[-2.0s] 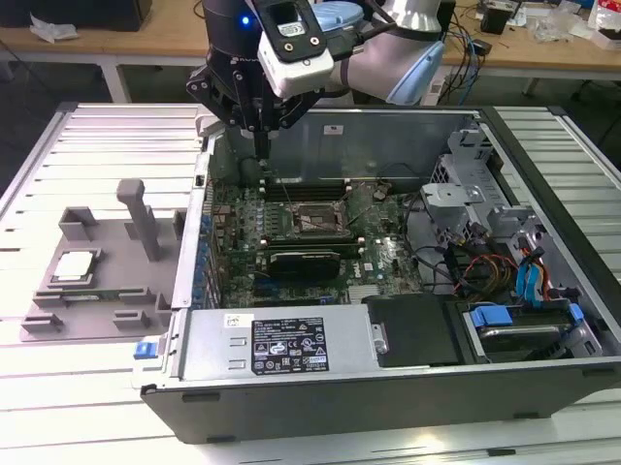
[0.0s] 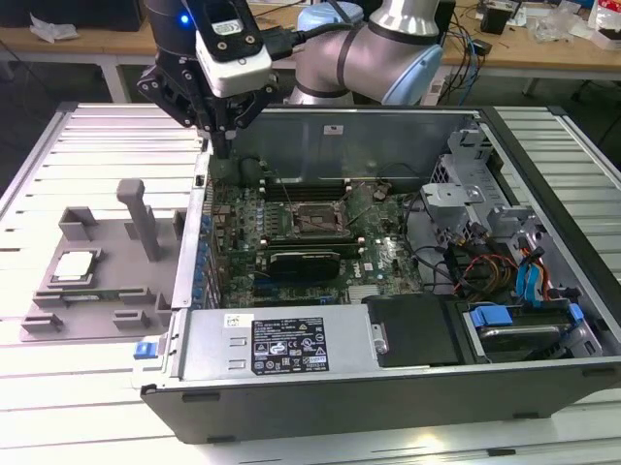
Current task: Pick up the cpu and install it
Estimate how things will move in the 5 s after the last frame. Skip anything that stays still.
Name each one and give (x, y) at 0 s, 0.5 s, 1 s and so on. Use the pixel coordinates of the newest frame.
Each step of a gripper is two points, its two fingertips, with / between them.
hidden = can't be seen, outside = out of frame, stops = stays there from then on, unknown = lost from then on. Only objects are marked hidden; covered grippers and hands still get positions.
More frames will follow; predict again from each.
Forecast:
gripper: (229, 159)/(229, 159) (217, 159)/(217, 159) (206, 159)/(205, 159) (195, 159)/(194, 159) (182, 160)/(181, 160) (158, 160)/(158, 160) (147, 160)/(146, 160) (132, 161)/(131, 160) (116, 161)/(115, 161) (100, 162)/(100, 162) (89, 163)/(89, 163)

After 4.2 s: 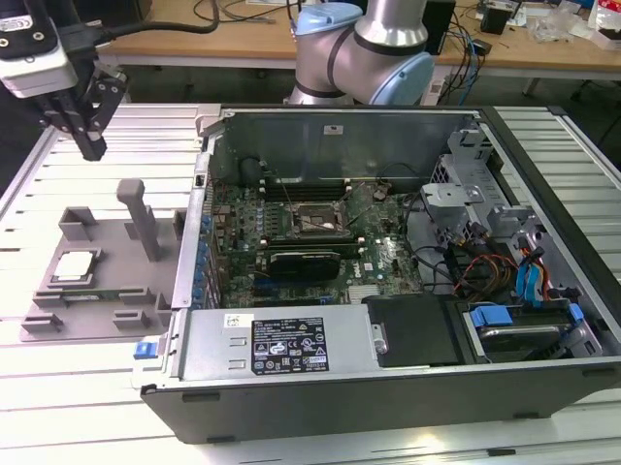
gripper: (108, 161)/(107, 161) (95, 162)/(95, 162) (85, 163)/(84, 163) (71, 166)/(70, 166) (63, 175)/(63, 175) (65, 180)/(65, 180) (71, 191)/(71, 191) (74, 198)/(74, 198) stops

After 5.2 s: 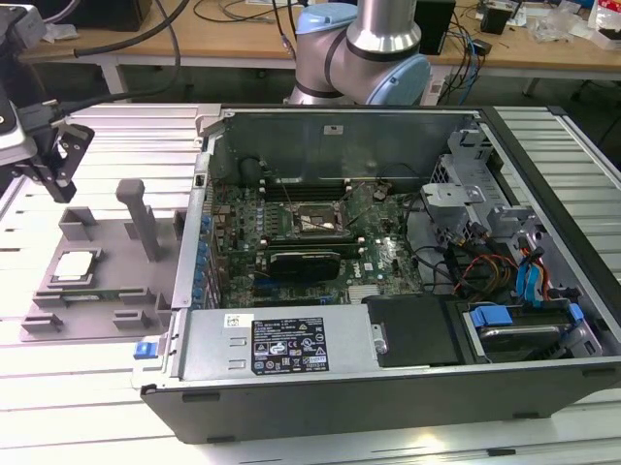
gripper: (76, 202)/(76, 202) (73, 202)/(73, 202) (70, 204)/(70, 204) (69, 204)/(69, 204) (68, 205)/(68, 205) (67, 205)/(67, 205) (65, 206)/(65, 206) (64, 207)/(63, 207) (62, 208)/(61, 208) (60, 210)/(60, 210) (58, 212)/(58, 212)

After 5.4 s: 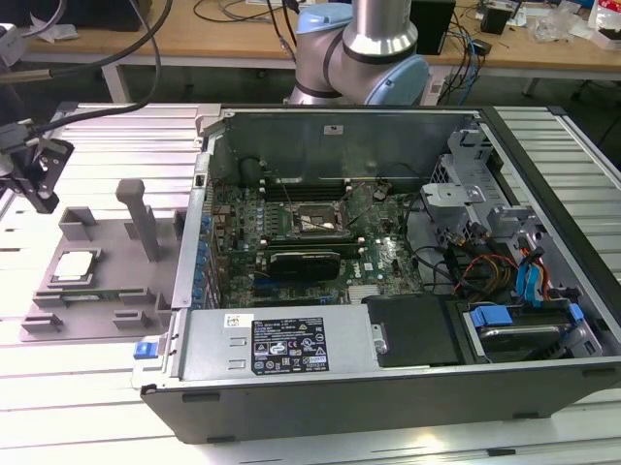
gripper: (59, 213)/(58, 213) (59, 213)/(58, 213) (59, 215)/(59, 215) (62, 220)/(61, 220) (62, 225)/(62, 225) (62, 227)/(62, 227) (62, 229)/(62, 229) (62, 231)/(61, 231) (62, 233)/(61, 233) (62, 236)/(61, 236) (66, 243)/(65, 243)

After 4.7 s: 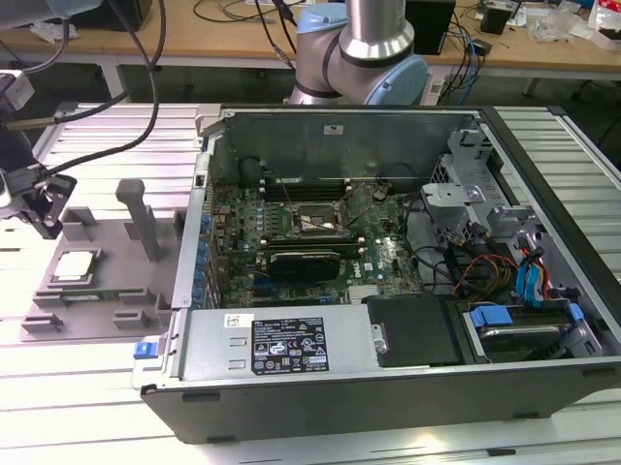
gripper: (63, 238)/(62, 238) (67, 245)/(67, 245) (72, 254)/(71, 254) (75, 260)/(74, 260) (75, 260)/(74, 260) (77, 261)/(73, 261) (89, 260)/(60, 260) (95, 260)/(54, 260) (99, 267)/(60, 267) (101, 269)/(62, 268) (103, 270)/(64, 269)

